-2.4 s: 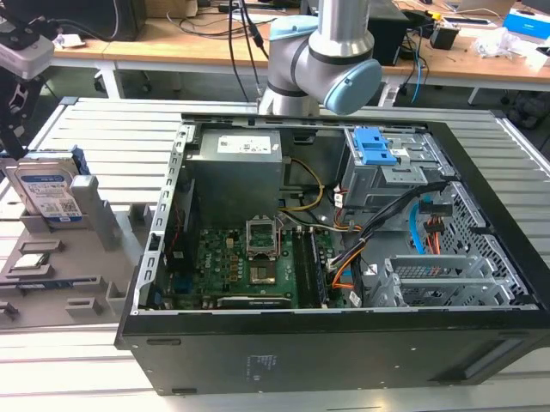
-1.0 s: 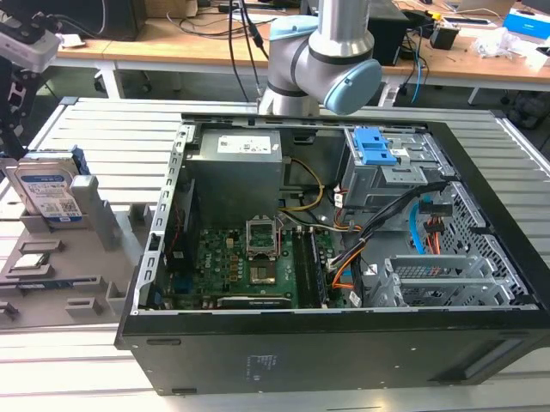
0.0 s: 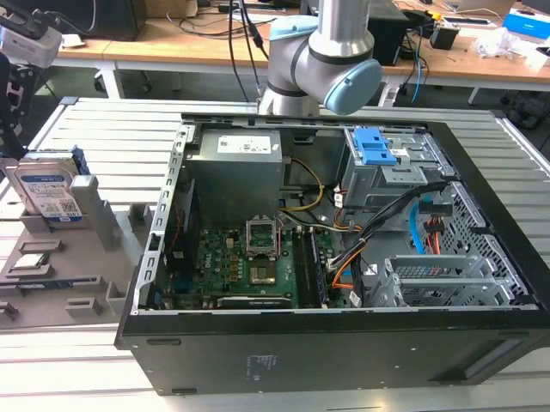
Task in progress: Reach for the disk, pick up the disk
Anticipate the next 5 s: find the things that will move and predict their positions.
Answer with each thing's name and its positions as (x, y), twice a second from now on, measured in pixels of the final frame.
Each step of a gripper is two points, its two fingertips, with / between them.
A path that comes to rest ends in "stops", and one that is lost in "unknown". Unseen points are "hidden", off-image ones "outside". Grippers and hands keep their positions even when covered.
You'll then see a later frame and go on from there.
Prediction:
gripper: (12, 144)/(12, 145) (12, 145)/(12, 145) (12, 145)/(11, 145) (11, 145)/(11, 145) (11, 145)/(11, 145) (11, 145)/(11, 146) (11, 146)/(10, 146) (10, 146)/(10, 146) (10, 146)/(10, 146) (15, 139)/(5, 153) (17, 133)/(2, 156)

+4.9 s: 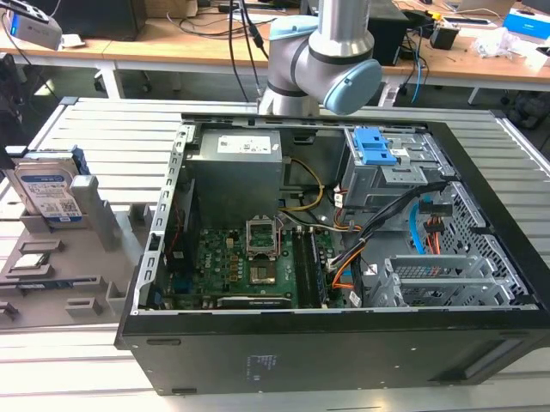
gripper: (17, 134)/(2, 156) (20, 130)/(5, 152) (23, 130)/(7, 152) (27, 132)/(8, 153) (22, 131)/(4, 151) (23, 132)/(5, 152) (26, 137)/(10, 157) (30, 143)/(15, 163) (33, 149)/(18, 169) (36, 154)/(21, 174) (36, 155)/(22, 175)

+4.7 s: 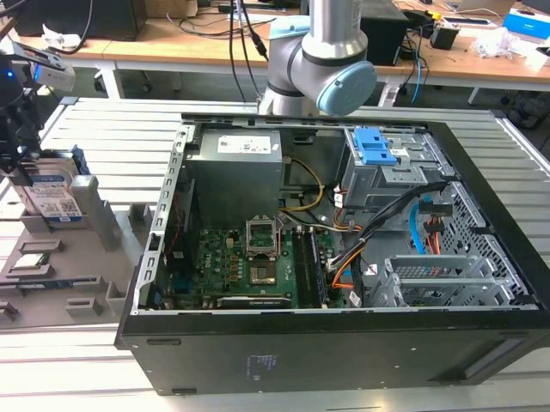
hard disk in blue caddy: (52, 189) (52, 189) (52, 189) (52, 189) (52, 189) (52, 189) (50, 183) (47, 176) (45, 169) (43, 162) (40, 155)
gripper: (36, 155)/(22, 175) (36, 155)/(22, 175) (34, 160)/(26, 172) (35, 160)/(26, 172) (35, 160)/(26, 173) (35, 160)/(26, 173) (32, 156)/(23, 168) (26, 142)/(17, 154) (23, 136)/(13, 148) (20, 128)/(9, 140) (17, 122)/(6, 133)

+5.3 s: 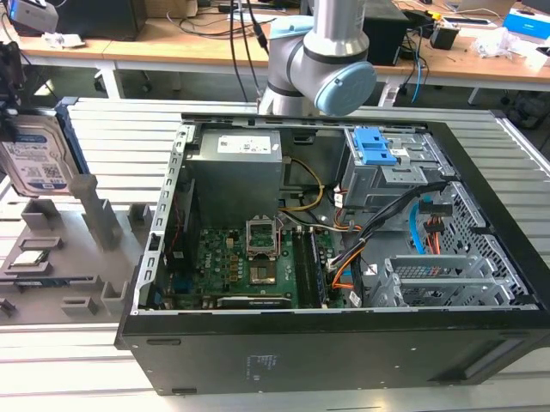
hard disk in blue caddy: (39, 151) (37, 144) (35, 139) (35, 136) (35, 132) (33, 127) (29, 117) (26, 107) (22, 97) (19, 88) (16, 80)
gripper: (15, 118)/(4, 129) (10, 108)/outside (9, 103)/outside (9, 100)/outside (9, 97)/outside (5, 91)/outside outside outside outside outside outside

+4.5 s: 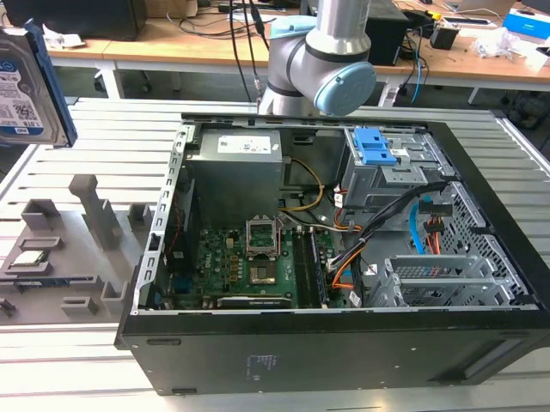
hard disk in blue caddy: (19, 88) (16, 80) (14, 73) (11, 66) (9, 59) (8, 52) (6, 47) (5, 38) (3, 29) (3, 25) (3, 24)

